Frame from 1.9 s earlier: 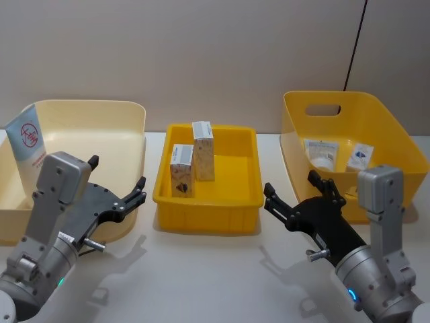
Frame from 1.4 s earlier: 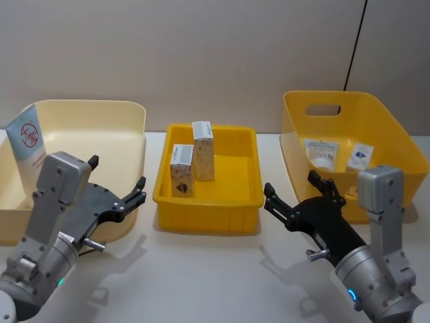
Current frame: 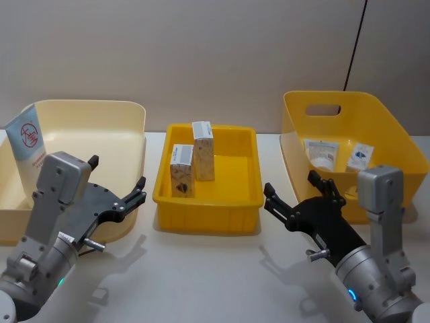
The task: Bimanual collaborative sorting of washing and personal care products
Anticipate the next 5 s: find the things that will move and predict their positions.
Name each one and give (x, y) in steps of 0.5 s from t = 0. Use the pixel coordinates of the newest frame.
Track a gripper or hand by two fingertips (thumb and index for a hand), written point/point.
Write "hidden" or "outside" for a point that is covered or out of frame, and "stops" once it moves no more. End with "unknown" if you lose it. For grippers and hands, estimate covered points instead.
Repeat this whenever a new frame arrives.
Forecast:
blue and white cleanser tube: (322, 157) (322, 157) (322, 157) (321, 147) (301, 110) (215, 131) (128, 152) (93, 160) stops
small white patterned carton: (358, 163) (351, 140) (233, 157) (236, 175) stops
human hand: outside (365, 139)/(340, 128) (252, 134)/(229, 121) (291, 99)/(279, 89) (327, 112)/(295, 97) (234, 127)/(200, 120) (141, 142)/(105, 143) (244, 101)/(211, 87) outside outside outside

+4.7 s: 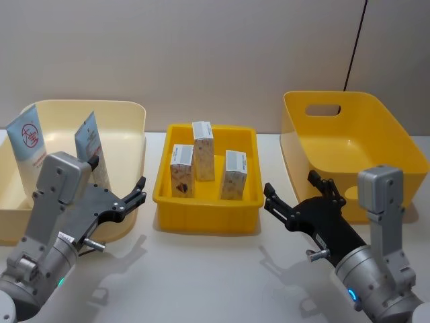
robot's left gripper: (92, 155)/(138, 176) (92, 155)/(138, 176) (92, 155)/(138, 176) (92, 155)/(138, 176) (92, 155)/(138, 176) (92, 155)/(138, 176) (92, 155)/(138, 176) (92, 155)/(138, 176) (92, 155)/(138, 176) (89, 152)/(134, 174) (73, 152)/(121, 172)

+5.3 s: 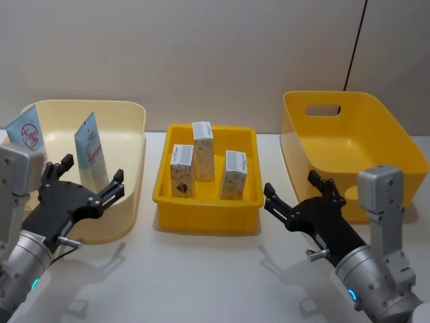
blue and white cleanser tube: (93, 159) (93, 159) (93, 159) (95, 160) (97, 161) (97, 160) (96, 157) (98, 151) (87, 111) (84, 75) (123, 94)
robot's left gripper: (67, 154)/(116, 170) (54, 149)/(101, 159) (45, 149)/(90, 157) (58, 145)/(100, 152) (71, 141)/(111, 149) (83, 141)/(107, 146) (89, 143)/(102, 145) (92, 137)/(103, 138) (81, 93)/(92, 94) (81, 56)/(91, 58) (119, 65)/(128, 68)

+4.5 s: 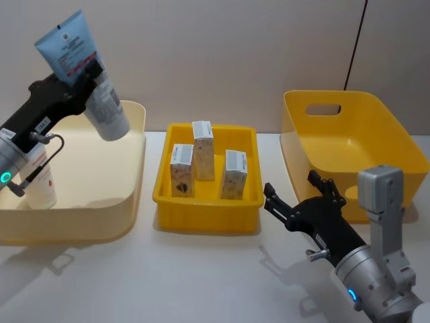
blue and white cleanser tube: (84, 75) (123, 94) (163, 113) (195, 129) (201, 132) (203, 134) (204, 135) stops
robot's left gripper: (81, 56)/(91, 58) (119, 65)/(128, 68) (176, 96)/(183, 101) (198, 109)/(205, 114) (204, 112)/(211, 118) stops
robot's right gripper: (267, 187)/(310, 173) (267, 187)/(310, 173) (267, 187)/(310, 173) (265, 188)/(308, 174) (256, 187)/(296, 170) (240, 168)/(276, 149) (214, 162)/(249, 139) (184, 173)/(218, 144) (169, 176)/(197, 149) (165, 176)/(190, 152) (165, 175)/(186, 153)

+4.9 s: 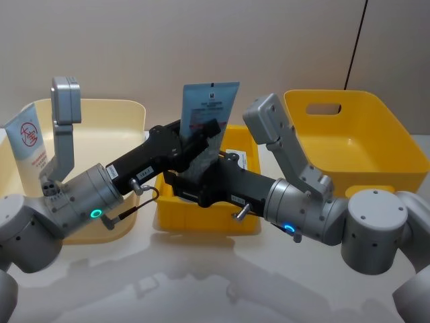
blue and white cleanser tube: (204, 138) (204, 138) (205, 138) (205, 139) (209, 138) (238, 130) (288, 117) (318, 111) (348, 105) (371, 105) (371, 128)
robot's left gripper: (206, 113)/(213, 119) (206, 114)/(213, 120) (206, 114)/(213, 120) (204, 110)/(219, 123) (199, 106)/(223, 127) stops
robot's right gripper: (165, 175)/(187, 153) (165, 174)/(185, 154) (165, 174)/(184, 154) (165, 174)/(184, 154) (166, 174)/(185, 154) (198, 165)/(218, 146) (250, 143)/(272, 127) (292, 112)/(316, 98) (325, 106)/(350, 96) (340, 128)/(364, 121) (337, 139)/(370, 130)

